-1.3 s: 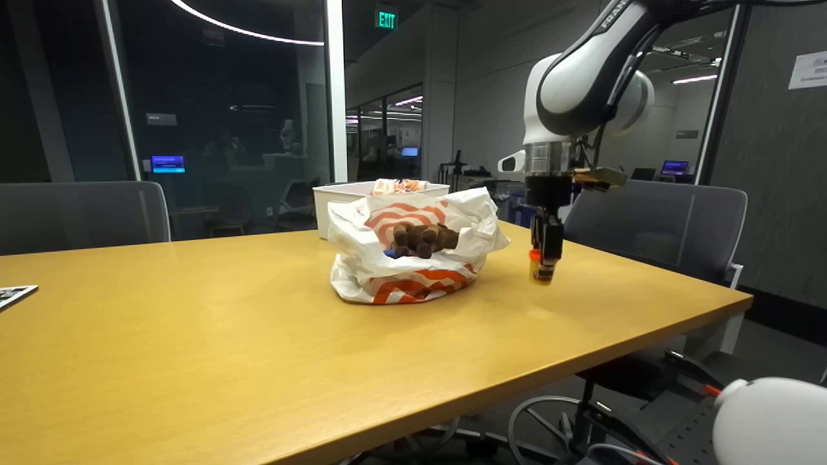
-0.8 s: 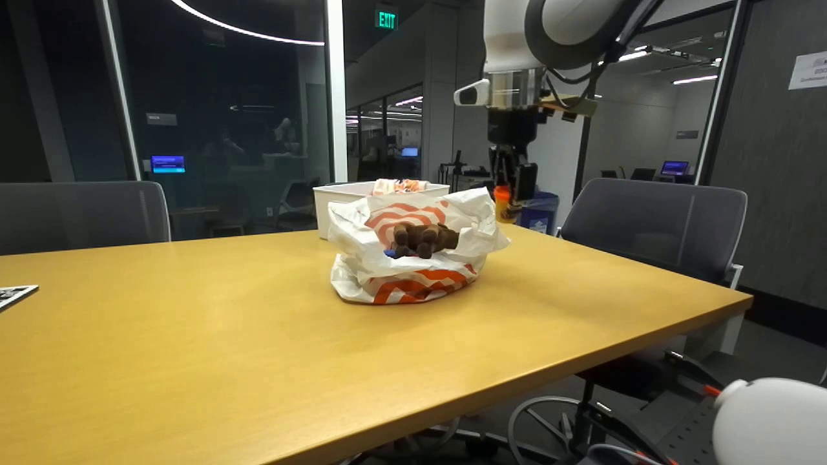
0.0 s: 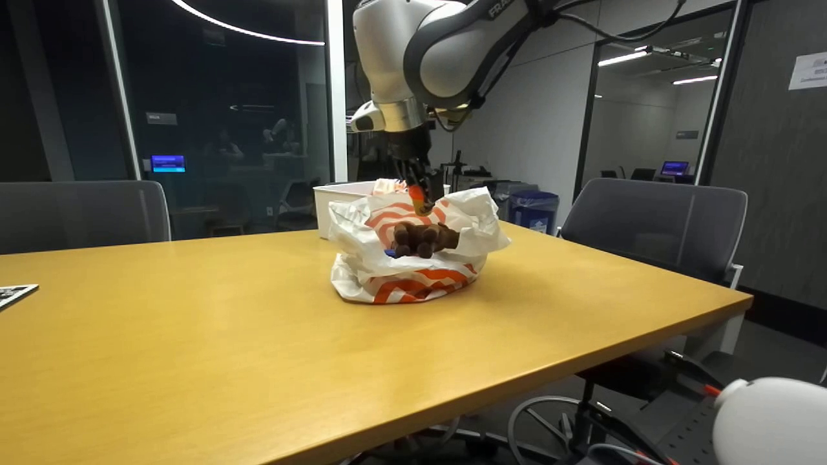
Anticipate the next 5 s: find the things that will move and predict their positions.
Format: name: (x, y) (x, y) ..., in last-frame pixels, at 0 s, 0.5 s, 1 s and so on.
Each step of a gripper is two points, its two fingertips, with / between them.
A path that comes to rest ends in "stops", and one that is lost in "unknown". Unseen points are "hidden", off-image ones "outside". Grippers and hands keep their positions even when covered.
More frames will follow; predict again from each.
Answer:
small cup with orange lid: (421, 199) (413, 215) (419, 225) (415, 231) (410, 237) (408, 239) (410, 240) (410, 240) (408, 237) (407, 234) hidden
white and red plastic bag: (415, 248) (415, 248) (415, 248) (415, 248) (415, 248) (415, 248) (415, 248) (416, 247) (417, 244) (417, 241) (415, 230)
gripper: (418, 200)/(430, 209) (398, 213)/(418, 224) (397, 205)/(423, 217) (403, 234)/(436, 236) (394, 262)/(433, 263) (390, 254)/(427, 263) (401, 263)/(434, 271) (414, 273)/(426, 276) (419, 273)/(422, 274) (419, 244)/(422, 245) (422, 197)/(426, 199)

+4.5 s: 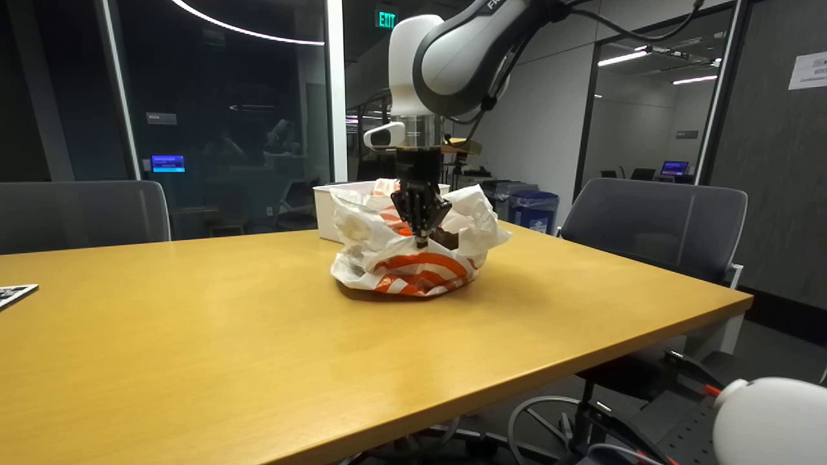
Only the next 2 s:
gripper: (419, 247)/(422, 248) (422, 200)/(425, 202) (432, 187)/(435, 189) (432, 188)/(455, 199) (431, 169)/(466, 182)

